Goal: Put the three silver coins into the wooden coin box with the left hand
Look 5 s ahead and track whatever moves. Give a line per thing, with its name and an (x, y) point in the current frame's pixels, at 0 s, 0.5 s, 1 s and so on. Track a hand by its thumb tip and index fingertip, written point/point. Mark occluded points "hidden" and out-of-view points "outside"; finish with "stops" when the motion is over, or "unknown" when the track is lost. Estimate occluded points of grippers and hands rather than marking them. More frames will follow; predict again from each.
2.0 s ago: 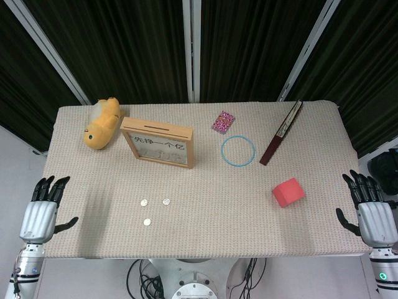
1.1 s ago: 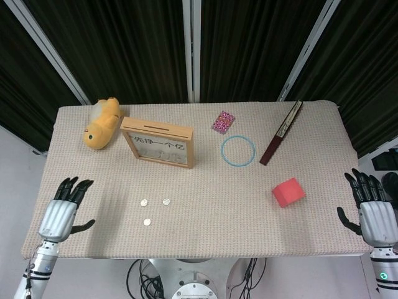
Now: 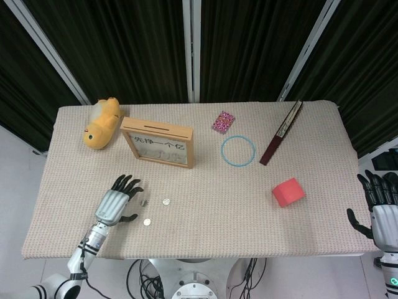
silver coin: (144, 202) (144, 202) (144, 202) (144, 202) (144, 202) (144, 202) (144, 202) (145, 202) (145, 202) (139, 197) (127, 186)
left hand: (137, 216)/(143, 190) (144, 215)/(149, 196) (143, 213)/(146, 200) (142, 211)/(145, 203) (141, 209)/(144, 203) (141, 208)/(145, 203) (143, 207)/(146, 201) (144, 205)/(145, 198) (144, 203)/(145, 198) (138, 198)/(139, 195) (126, 187)/(126, 184)

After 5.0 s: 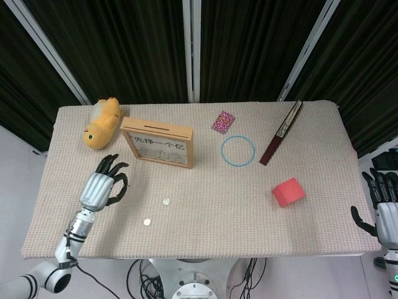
silver coin: (127, 186) (113, 151) (140, 133) (152, 127) (154, 128) hidden hidden hidden hidden hidden hidden
left hand: (126, 187)/(126, 184) (112, 153)/(112, 150) (138, 134)/(139, 131) (151, 128)/(151, 125) (153, 129)/(153, 126) (154, 132)/(160, 117) (153, 153)/(159, 131) (144, 201)/(151, 183) (160, 212)/(168, 196) (163, 211)/(170, 199) (165, 210)/(170, 198)

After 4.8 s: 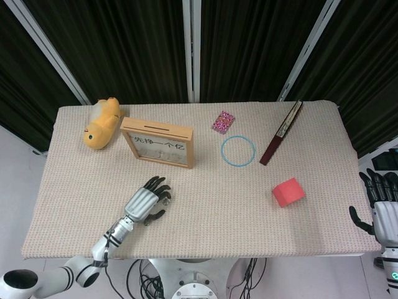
silver coin: (166, 202) (166, 202) (166, 202) (166, 202) (166, 202) (167, 202) (167, 201) (163, 197) (146, 173) (144, 135) (152, 123)
left hand: (165, 211)/(170, 198) (165, 209)/(169, 199) (164, 208)/(167, 201) (164, 206)/(167, 201) (165, 205)/(168, 199) (166, 204)/(169, 198) (166, 202)/(168, 198) (162, 197)/(163, 195) (145, 175)/(146, 172) (143, 136)/(144, 133) (151, 124)/(152, 121)

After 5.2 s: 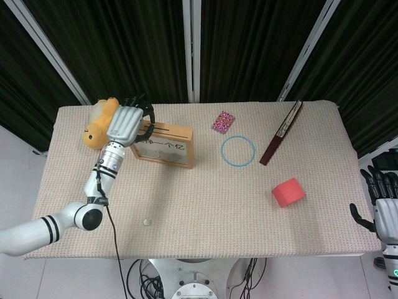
left hand: (153, 125)/(154, 122) (155, 127)/(156, 125) (154, 129)/(158, 110) (137, 176)/(143, 159) (129, 209)/(135, 196) (142, 232)/(148, 220) (142, 232)/(147, 221) (142, 230)/(149, 221) (144, 229)/(149, 222) stops
right hand: (351, 204)/(361, 169) (352, 204)/(361, 169) (352, 203)/(362, 168) (348, 201)/(357, 168) (345, 204)/(353, 170) stops

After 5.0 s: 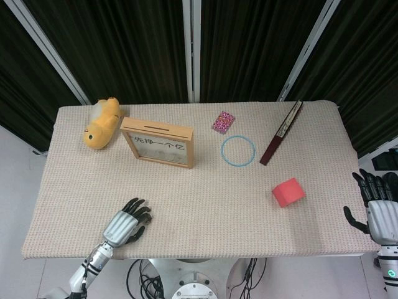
silver coin: (147, 222) (147, 221) (148, 221) (149, 221) (149, 219) (149, 219) (150, 217) (144, 190) (137, 148) (148, 131) (153, 125)
left hand: (144, 227)/(149, 220) (146, 224)/(150, 219) (147, 224)/(152, 215) (149, 224)/(152, 216) (148, 222)/(150, 216) (148, 219)/(150, 217) (149, 218)/(150, 215) (142, 192)/(144, 189) (135, 149)/(136, 147) (146, 133)/(147, 130) (152, 126)/(153, 123)
right hand: (346, 207)/(353, 173) (347, 207)/(355, 173) (348, 207)/(355, 173) (348, 207)/(356, 173) (348, 207)/(356, 173) (348, 207)/(355, 173) (349, 207)/(357, 173) (350, 206)/(359, 172) stops

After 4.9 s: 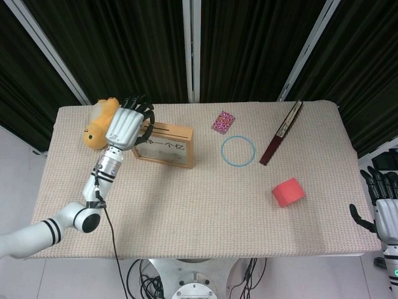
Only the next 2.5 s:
left hand: (152, 126)/(153, 123) (151, 126)/(152, 123) (154, 128)/(158, 113) (147, 137)/(151, 114) (92, 200)/(93, 170) (75, 214)/(73, 183)
right hand: (351, 204)/(361, 170) (353, 204)/(362, 170) (353, 205)/(362, 171) (350, 204)/(359, 170) (341, 206)/(347, 172) (334, 208)/(338, 174)

